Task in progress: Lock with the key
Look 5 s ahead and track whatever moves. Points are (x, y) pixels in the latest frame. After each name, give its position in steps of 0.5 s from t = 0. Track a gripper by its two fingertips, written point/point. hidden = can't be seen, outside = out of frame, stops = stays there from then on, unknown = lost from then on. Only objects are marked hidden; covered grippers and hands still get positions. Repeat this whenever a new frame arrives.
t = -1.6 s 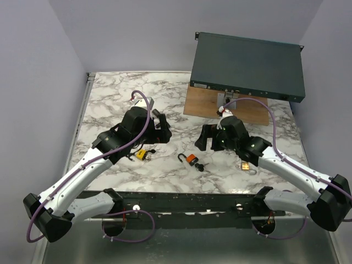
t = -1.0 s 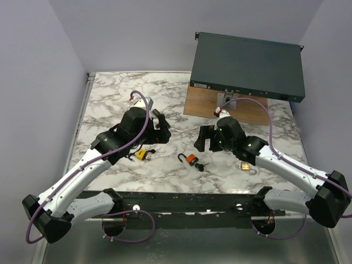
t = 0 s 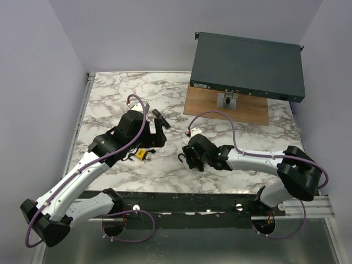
orange padlock: (190, 159) (188, 154) (187, 149) (184, 142) (186, 148) (188, 150) (187, 144) (187, 139) (185, 122) (179, 121) (177, 123)
black-headed keys: (200, 167) hidden hidden (196, 157) (200, 162) (201, 162) (200, 156) (198, 150) (199, 129) (193, 131) (194, 134)
robot's left gripper: (146, 139)/(165, 138) (145, 139)/(164, 138) (147, 139)/(166, 139) (160, 127)/(175, 137) (172, 135)/(176, 150) (177, 145)/(177, 152) (177, 148)/(177, 151) (178, 145)/(178, 145) (171, 122)/(171, 122) (165, 119)/(165, 119) (164, 120)/(164, 120)
robot's right gripper: (187, 161)/(198, 156) (188, 163)/(195, 158) (186, 154)/(194, 150) (180, 148)/(186, 141) (188, 157)/(191, 149) (188, 158)/(191, 150) (189, 158)/(192, 150) (186, 157)/(192, 141) (180, 131)/(186, 113) (182, 129)/(182, 115) (179, 129)/(178, 119)

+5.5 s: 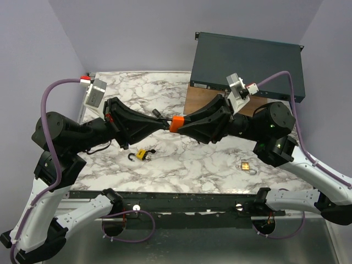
orange padlock: (177, 124) (175, 133) (175, 134) (175, 135) (175, 134) (175, 133) (177, 133) (177, 132) (175, 130) (170, 129) (166, 130)
black-headed keys: (197, 137) (196, 145) (195, 146) (194, 147) (196, 146) (194, 145) (195, 145) (196, 145) (193, 145) (187, 142) (181, 134)
robot's left gripper: (164, 121)/(164, 121) (159, 125)/(162, 130) (160, 130)/(161, 133) (162, 134)/(162, 134) (165, 133)/(165, 133) (167, 133)/(167, 133) (169, 133)/(169, 133) (172, 131)/(172, 131) (169, 124)/(169, 124) (164, 126)/(164, 126) (157, 125)/(157, 125)
robot's right gripper: (177, 128)/(177, 122) (176, 135)/(176, 130) (175, 136)/(176, 132) (176, 138)/(176, 133) (176, 137)/(176, 132) (174, 136)/(174, 131) (175, 136)/(175, 131) (175, 136)/(175, 131) (172, 133)/(173, 129) (168, 135)/(170, 126) (174, 142)/(178, 119)

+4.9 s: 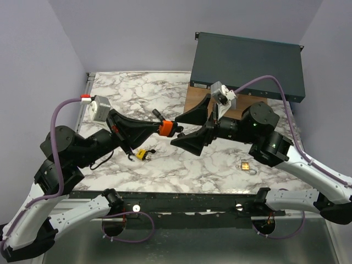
orange padlock: (166, 128) (165, 135) (164, 141) (165, 142) (165, 143) (162, 138) (167, 126) (183, 138) (202, 139) (204, 140) (204, 142)
black-headed keys: (180, 133) (181, 140) (180, 148) (181, 150) (180, 152) (188, 159) (192, 149) (209, 140) (215, 139) (215, 143) (215, 144)
robot's left gripper: (159, 125)/(159, 125) (157, 131)/(157, 131) (156, 137)/(156, 137) (158, 137)/(158, 137) (156, 137)/(156, 137) (154, 134)/(154, 134) (162, 119)/(162, 119) (180, 132)/(180, 132) (199, 133)/(199, 133) (201, 136)/(202, 136) (190, 138)/(202, 134)
robot's right gripper: (171, 141)/(175, 119) (179, 152)/(178, 130) (181, 153)/(178, 139) (177, 148)/(177, 143) (177, 146)/(177, 146) (185, 153)/(185, 153) (186, 143)/(186, 143) (211, 136)/(211, 136) (217, 133)/(217, 133) (217, 137)/(217, 137) (215, 139)/(216, 139)

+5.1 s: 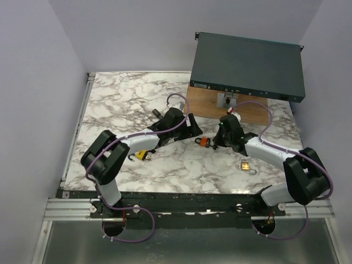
yellow padlock: (140, 155) (140, 155) (140, 155) (140, 155) (140, 155) (140, 155) (141, 155) (154, 130) (170, 132) (175, 134) (175, 135)
robot's left gripper: (188, 135)/(201, 132) (169, 134)/(185, 131) (137, 142)/(152, 134) (123, 150)/(137, 139) (117, 146)/(132, 135) (113, 143)/(127, 131) (115, 142)/(128, 131) (134, 126)/(146, 125) (150, 122)/(156, 128) (158, 128)/(161, 130) (161, 132)/(162, 133)
robot's right gripper: (215, 140)/(215, 140) (210, 134)/(217, 135) (180, 139)/(189, 138) (149, 154)/(161, 145) (136, 155)/(146, 141) (138, 162)/(145, 150) (143, 158)/(146, 152) (153, 137)/(158, 129) (170, 140)/(175, 131) (175, 142)/(179, 131) (174, 142)/(178, 132)

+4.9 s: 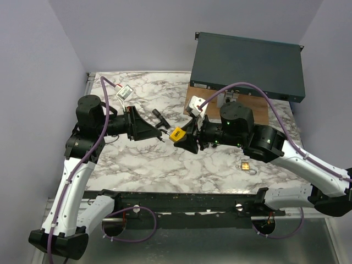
yellow padlock: (175, 135) (174, 136) (172, 136) (165, 133) (163, 132) (162, 131) (162, 132) (162, 133) (168, 140) (170, 143) (170, 148)
robot's left gripper: (160, 132)/(162, 133) (163, 136)/(163, 136) (162, 136)/(162, 136) (155, 130)/(155, 130) (150, 129)/(150, 129) (150, 130)/(150, 130) (150, 130)/(150, 130) (151, 128)/(151, 128) (156, 132)/(156, 134) (156, 141)/(156, 143) (156, 143)/(156, 145)
robot's right gripper: (175, 142)/(179, 132) (174, 143)/(178, 133) (171, 146)/(177, 129) (176, 140)/(184, 115) (169, 137)/(172, 116) (165, 137)/(166, 122) (163, 141)/(163, 123) (164, 134)/(164, 130) (170, 143)/(170, 137) (173, 146)/(173, 140) (172, 151)/(172, 145)

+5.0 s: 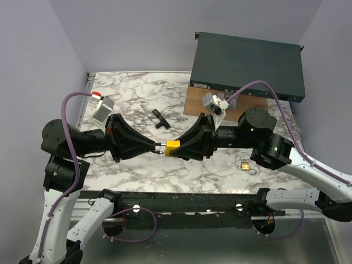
yellow padlock: (169, 148) (170, 148) (171, 148) (170, 147) (171, 146) (168, 140) (163, 135) (161, 135) (161, 133) (160, 129) (161, 126)
robot's left gripper: (156, 143)/(156, 144) (157, 145)/(157, 146) (157, 147)/(157, 148) (157, 147)/(157, 147) (160, 148)/(160, 148) (159, 143)/(159, 143) (153, 135)/(153, 135) (148, 136)/(148, 136) (151, 136)/(151, 136) (152, 132)/(152, 132) (155, 127)/(155, 127)
robot's right gripper: (172, 151)/(172, 145) (173, 151)/(173, 145) (173, 150)/(173, 144) (173, 150)/(172, 144) (172, 149)/(172, 143) (169, 141)/(169, 135) (166, 135)/(166, 130) (163, 136)/(163, 131) (162, 135)/(162, 130) (160, 130)/(161, 126) (159, 127)/(161, 122)

